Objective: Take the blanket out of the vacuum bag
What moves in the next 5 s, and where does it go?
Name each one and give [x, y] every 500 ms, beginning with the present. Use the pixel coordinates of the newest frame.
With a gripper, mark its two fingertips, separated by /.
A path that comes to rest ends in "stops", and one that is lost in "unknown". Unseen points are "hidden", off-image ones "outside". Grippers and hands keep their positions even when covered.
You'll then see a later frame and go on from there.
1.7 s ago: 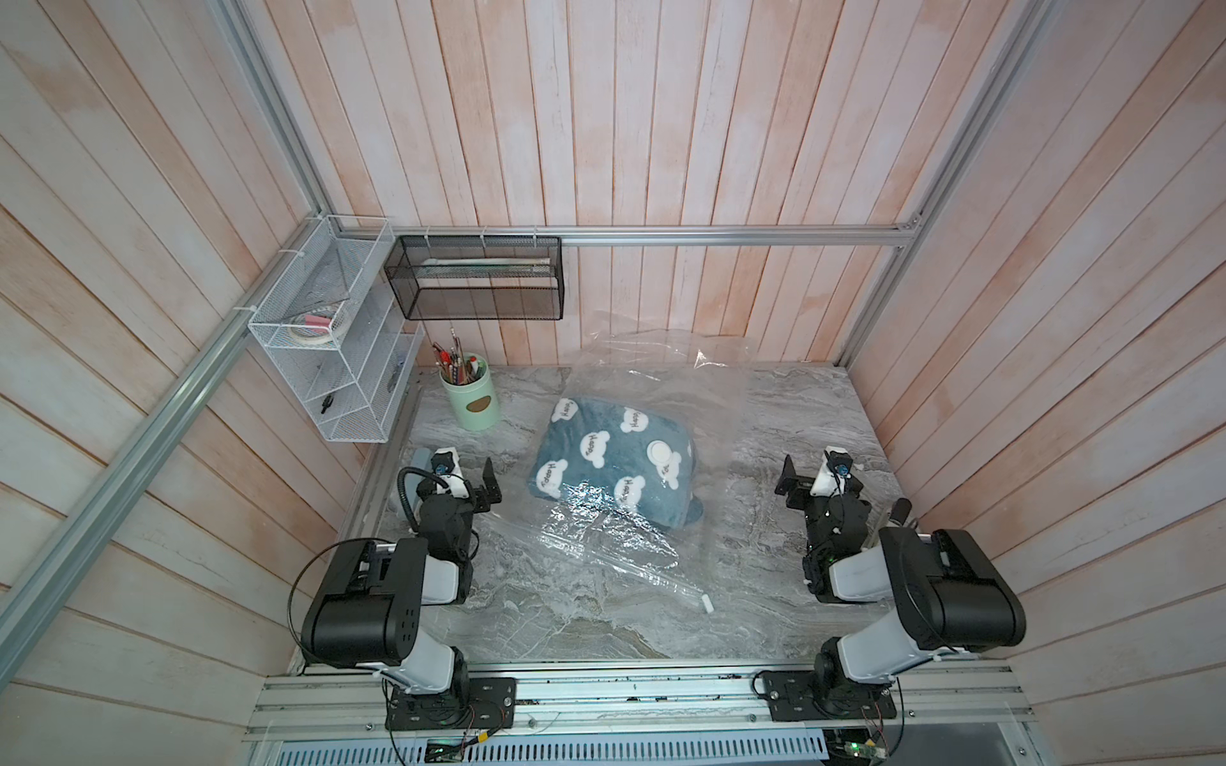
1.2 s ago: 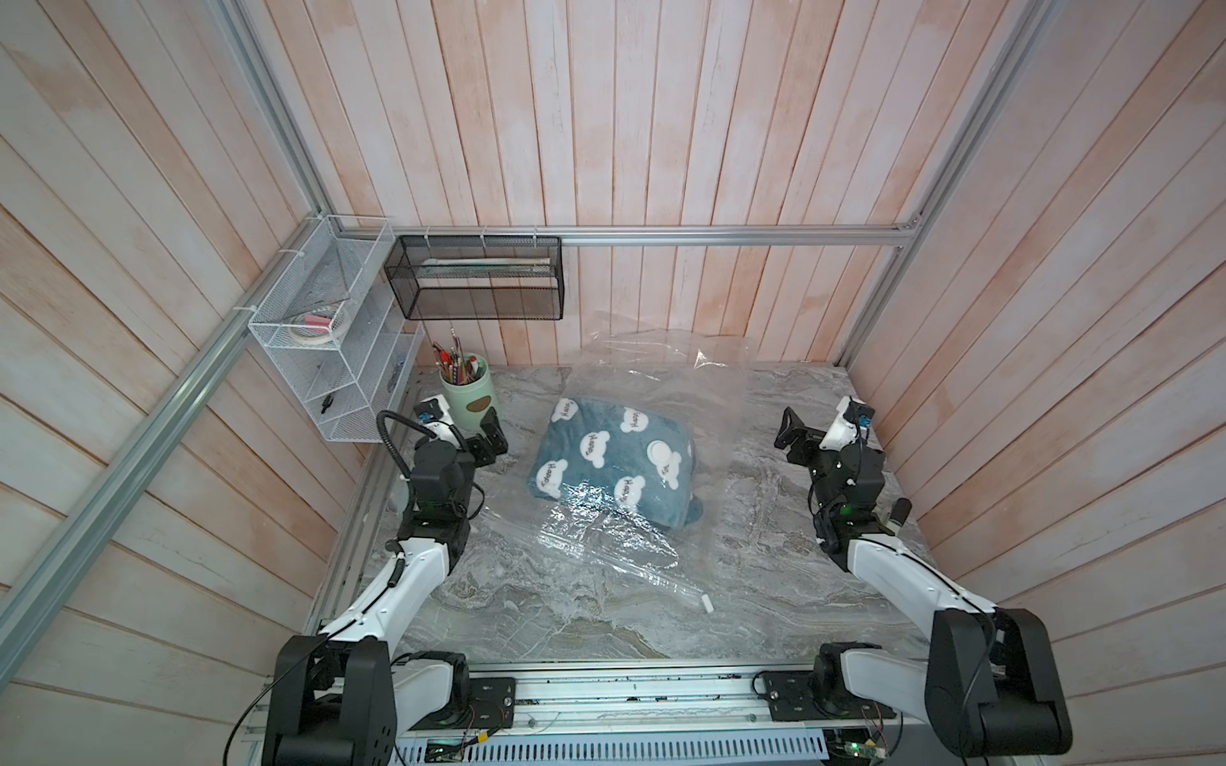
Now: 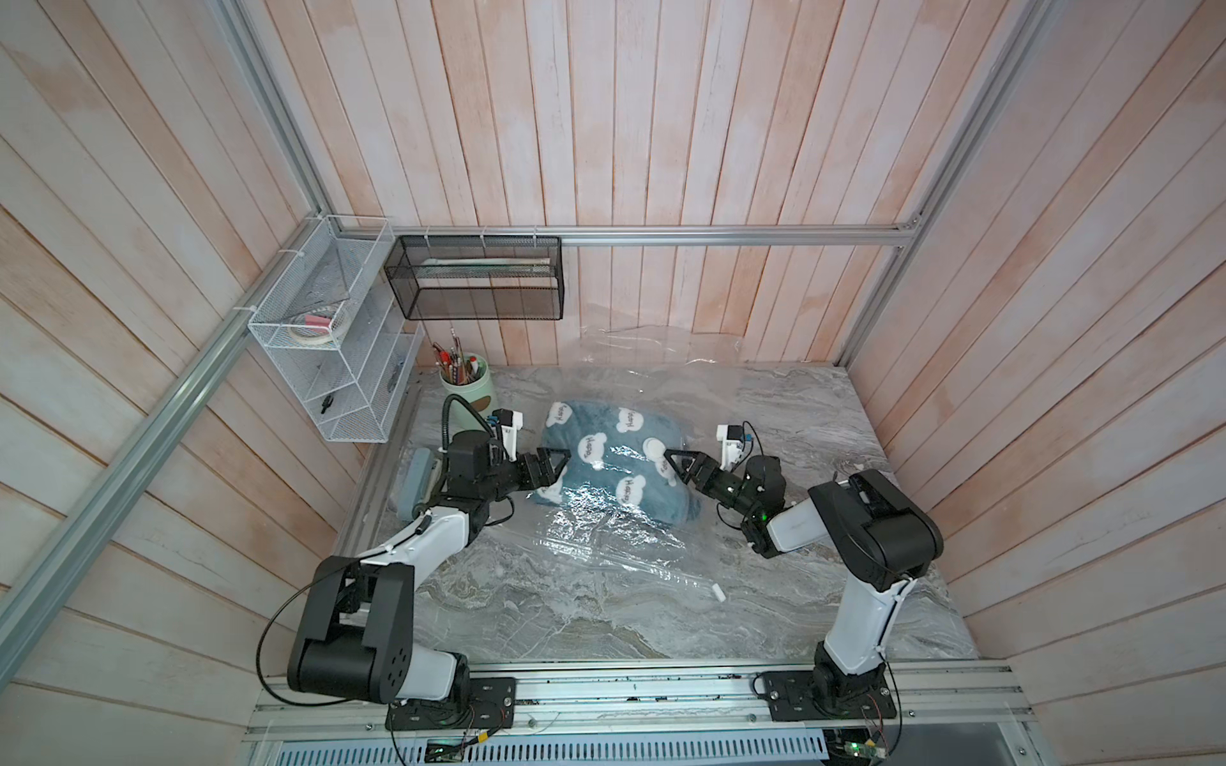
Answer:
clear plastic vacuum bag: [630, 454] [621, 445] [609, 449] [607, 451] [607, 450] [607, 450] [607, 450] [605, 445] [601, 435] stops
robot's left gripper: [540, 458]/[570, 455] [560, 491]/[588, 488] [617, 517]/[645, 518] [627, 502]/[665, 512] [687, 490]/[727, 525] [715, 516]/[738, 562] [697, 507]/[703, 529] [648, 402]/[649, 402] [676, 451]/[676, 451] stops
robot's right gripper: [665, 453]/[680, 463] [646, 425]/[661, 430] [629, 406]/[643, 408] [642, 387]/[664, 388] [818, 414]/[853, 434] [826, 472]/[857, 498] [825, 476]/[853, 501] [811, 478]/[833, 499] [752, 453]/[770, 461] [703, 470]/[718, 482] [677, 471]/[689, 483]

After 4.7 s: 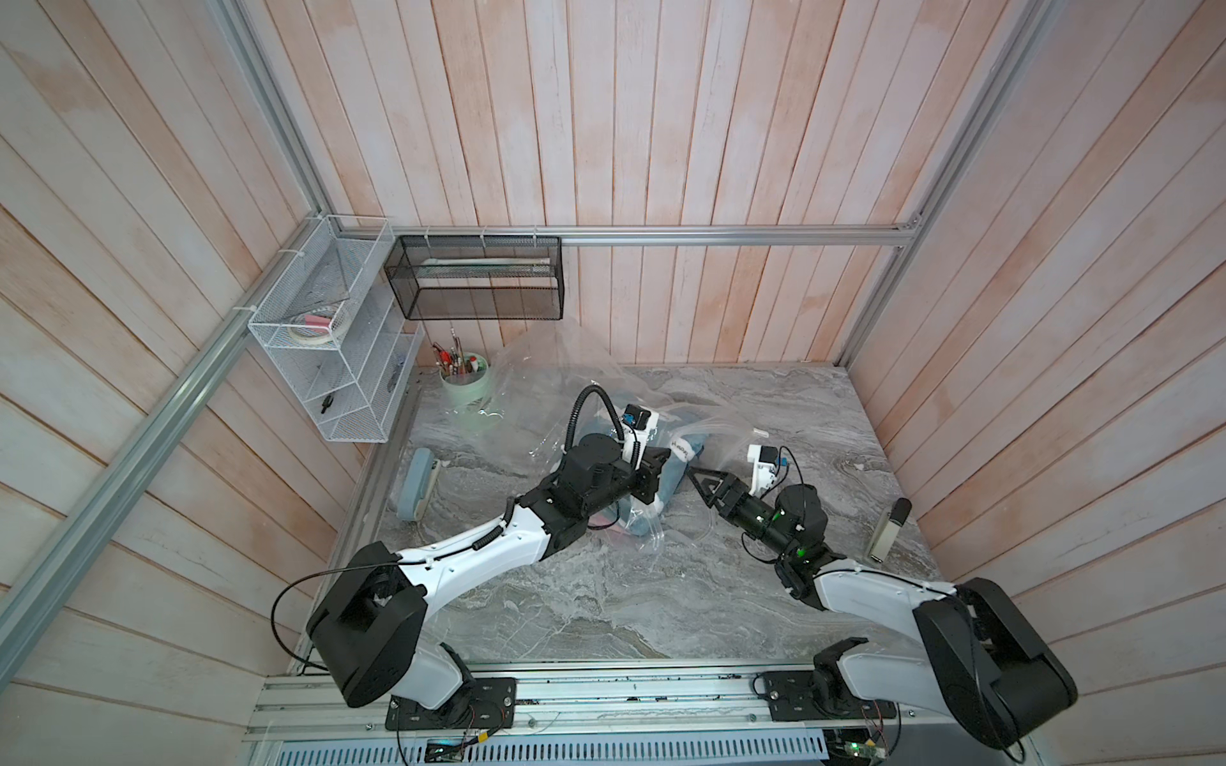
teal cloud-patterned blanket: [634, 469] [634, 469] [634, 469] [634, 469] [633, 468] [630, 466] [625, 463] [613, 456] [613, 456] [623, 461] [632, 465]
robot's right gripper: [689, 470]/[703, 482] [675, 473]/[687, 486] [665, 465]/[674, 478] [658, 459]/[666, 472] [652, 467]/[663, 481] [644, 468]/[657, 483] [642, 472]/[651, 486] [635, 464]/[638, 468] [637, 457]/[638, 458] [649, 461]/[650, 462] [664, 446]/[665, 448]

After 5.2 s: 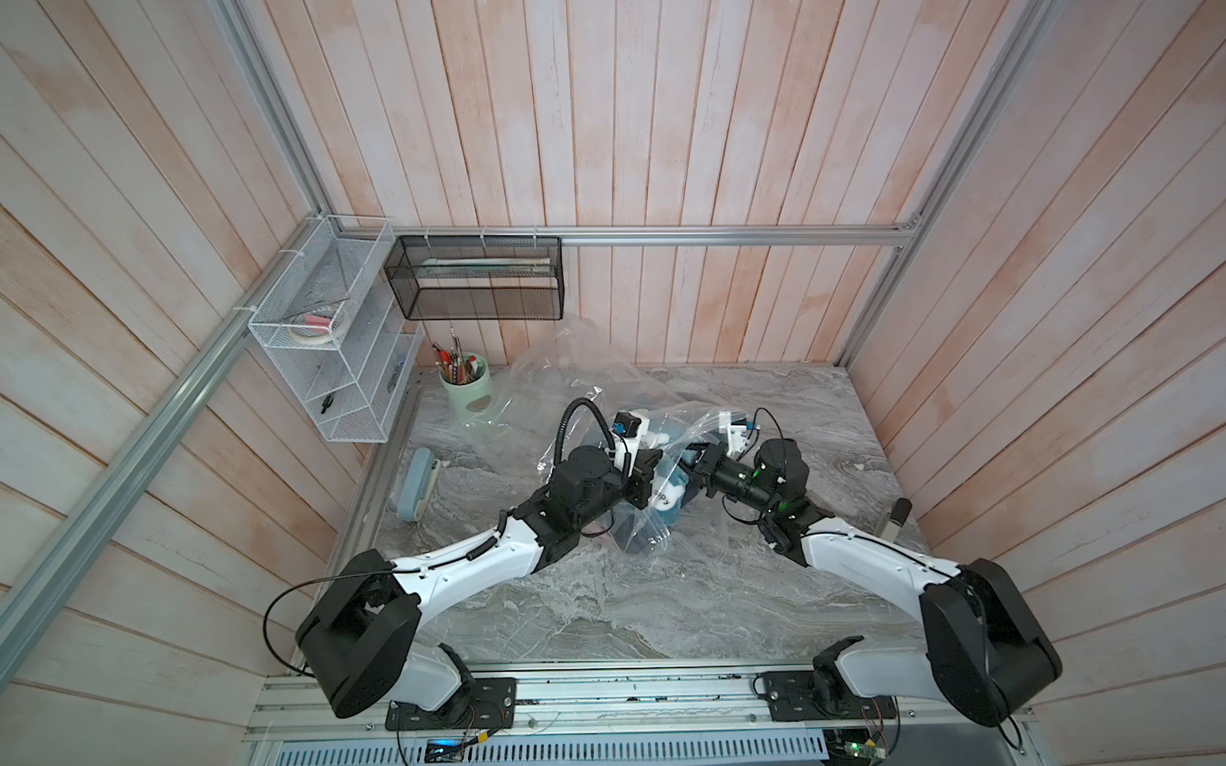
teal cloud-patterned blanket: [636, 467] [646, 470] [650, 470] [651, 468] [657, 464] [687, 444] [722, 419] [777, 393] [838, 379] [851, 390] [838, 418]
robot's left gripper: [660, 453]/[660, 453] [659, 450]/[659, 450] [646, 435]/[646, 435] [645, 426]/[645, 426] [642, 428]/[642, 428] [634, 442]/[634, 442] [631, 447]/[631, 447] [626, 458]/[626, 458] [609, 464]/[609, 464] [588, 460]/[588, 460] [584, 460]/[584, 460]
robot's right gripper: [667, 446]/[668, 447] [680, 447]/[681, 449] [662, 438]/[664, 440] [666, 450]/[668, 451] [672, 431]/[673, 432] [705, 387]/[706, 389] [753, 361]/[754, 362] [814, 337]/[814, 339] [866, 330]/[867, 331] [865, 346]/[865, 348] [845, 380]/[846, 381]

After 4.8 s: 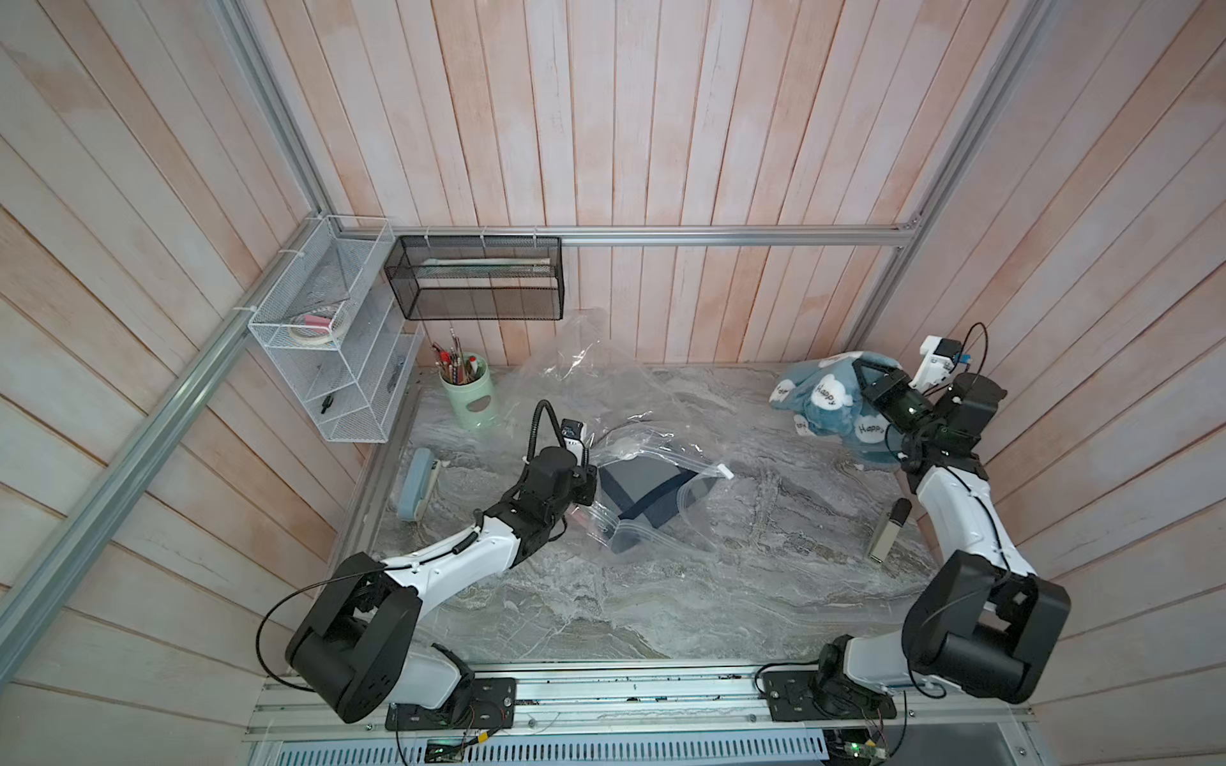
teal cloud-patterned blanket: [849, 404] [816, 446] [830, 455] [835, 460] [835, 460] [835, 460] [835, 460] [835, 458] [836, 446] [828, 425] [795, 408]
robot's right gripper: [856, 362]/[857, 364] [834, 431]/[835, 433] [841, 458]/[845, 465] [841, 482]/[868, 513] [777, 449]/[826, 458] [773, 476]/[819, 470] [771, 471]/[800, 467] [779, 467]/[781, 467] [791, 423]/[793, 424] [795, 391]/[796, 392] [749, 379]/[758, 390]

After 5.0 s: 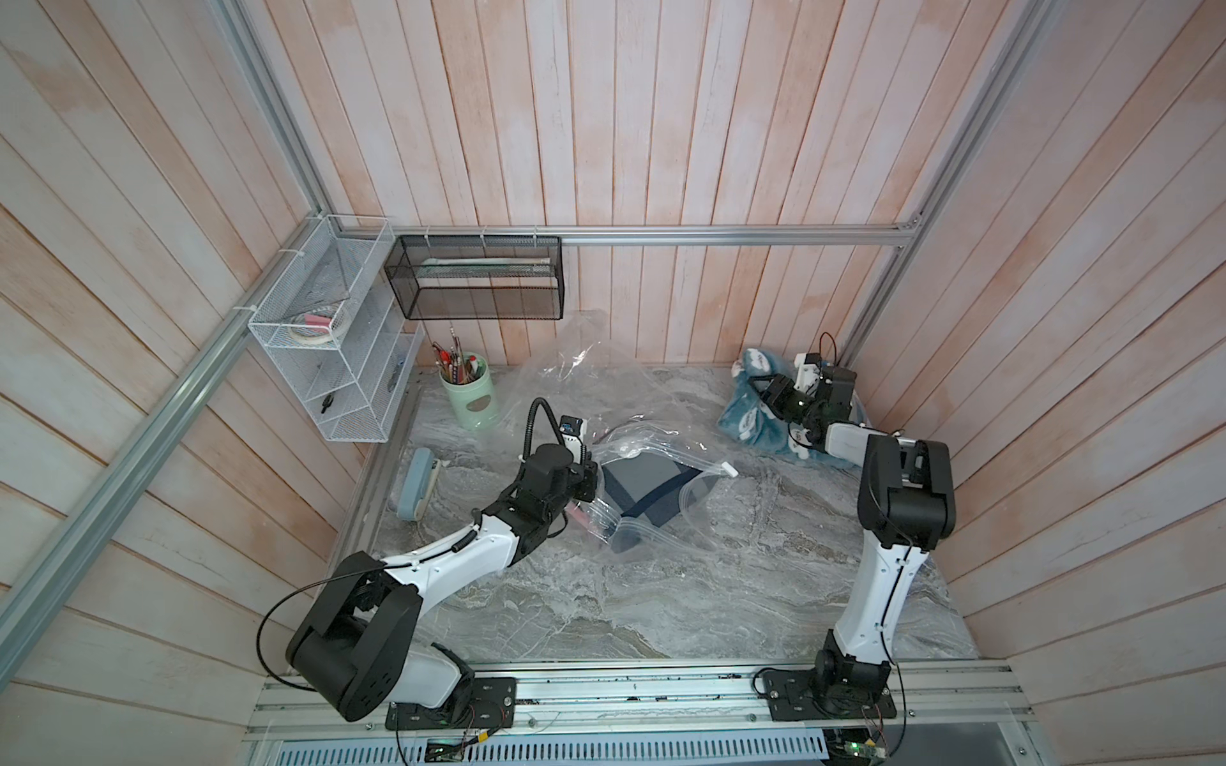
robot's left gripper: [588, 455]/[589, 455] [589, 454]/[589, 454] [593, 448]/[593, 448] [602, 437]/[602, 437] [614, 429]/[614, 429] [618, 429]/[618, 429] [624, 412]/[624, 412] [618, 429]/[618, 429] [613, 440]/[613, 440] stops
robot's right gripper: [749, 379]/[758, 390] [792, 361]/[812, 383] [797, 422]/[813, 451] [823, 392]/[848, 417] [778, 406]/[804, 422] [746, 422]/[766, 431] [706, 445]/[720, 454] [684, 463]/[698, 475] [665, 490]/[681, 503] [664, 499]/[680, 515] [661, 499]/[675, 514]

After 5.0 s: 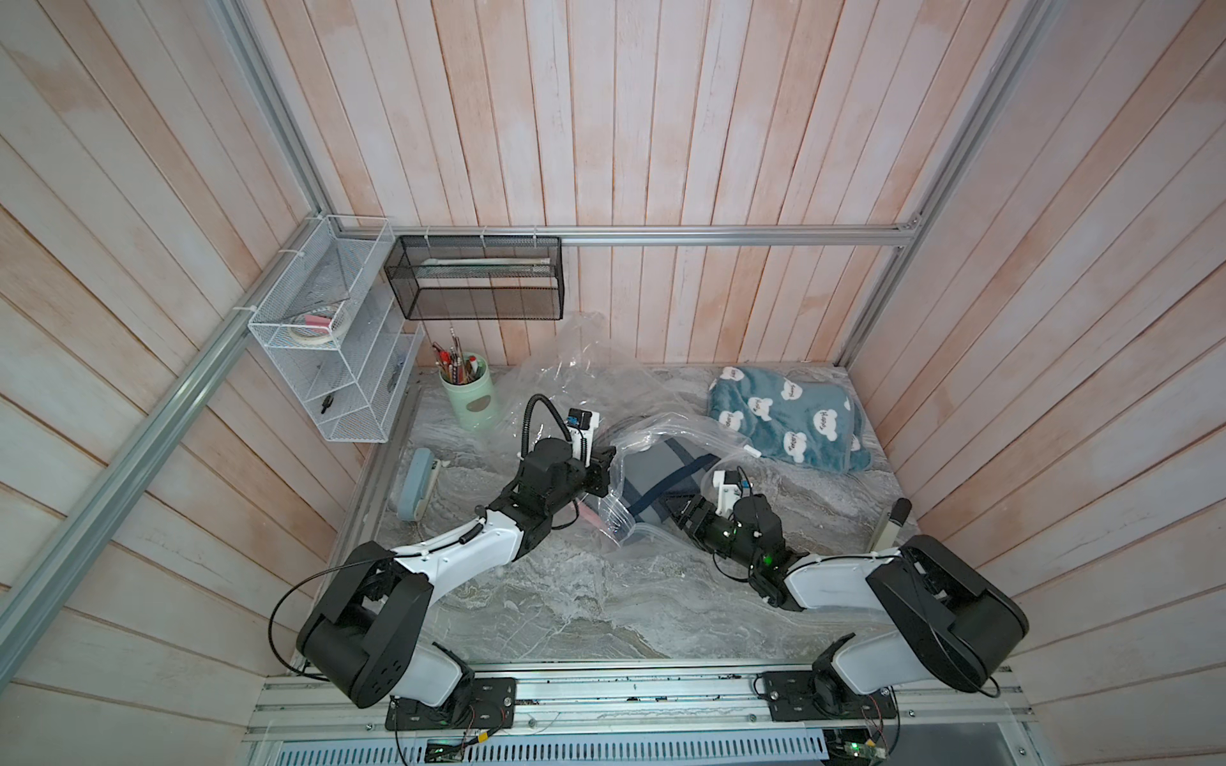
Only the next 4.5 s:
clear plastic vacuum bag: [623, 440] [623, 440] [621, 440] [611, 439] [604, 439] stops
navy and grey plaid blanket: [649, 486] [649, 486] [647, 484] [633, 480] [621, 475] stops
robot's right gripper: [662, 499]/[675, 515] [659, 498]/[671, 513] [655, 489]/[667, 503] [637, 480]/[645, 490] [627, 474]/[632, 480] [624, 477]/[625, 478] [643, 485]/[643, 486] [635, 485]/[643, 495] [624, 468]/[629, 475] [624, 467]/[625, 469]

